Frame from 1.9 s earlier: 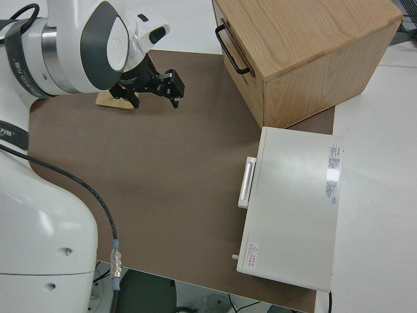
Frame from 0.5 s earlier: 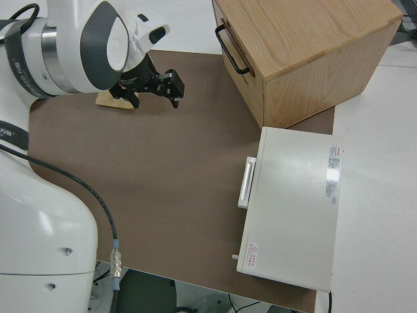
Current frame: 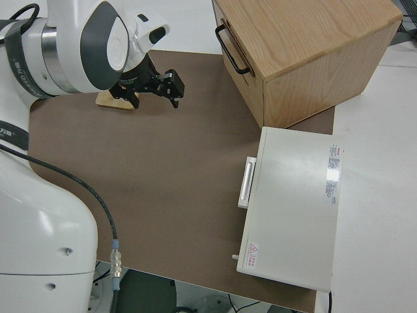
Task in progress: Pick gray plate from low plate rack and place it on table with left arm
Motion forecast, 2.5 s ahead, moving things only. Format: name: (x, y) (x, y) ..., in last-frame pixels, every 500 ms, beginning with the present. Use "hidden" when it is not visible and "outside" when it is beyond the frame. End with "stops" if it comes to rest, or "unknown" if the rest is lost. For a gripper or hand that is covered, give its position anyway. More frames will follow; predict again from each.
gray plate: hidden hidden hidden (29, 156) (31, 164) (36, 165)

